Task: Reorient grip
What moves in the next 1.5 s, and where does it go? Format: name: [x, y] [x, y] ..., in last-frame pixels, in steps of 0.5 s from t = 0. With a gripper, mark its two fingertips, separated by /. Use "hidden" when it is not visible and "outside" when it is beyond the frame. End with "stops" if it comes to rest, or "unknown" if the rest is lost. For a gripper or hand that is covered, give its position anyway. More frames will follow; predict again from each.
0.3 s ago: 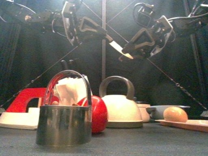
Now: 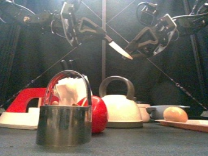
knife with black handle: [116, 46] [116, 44] [124, 47] [131, 56]
left gripper: [106, 33]/[105, 38] [107, 31]/[106, 37] [112, 38]/[110, 44] [119, 55]/[117, 59]
right gripper: [125, 49]/[123, 57] [127, 55]/[126, 56] [138, 54]/[137, 55] [147, 55]/[146, 56]

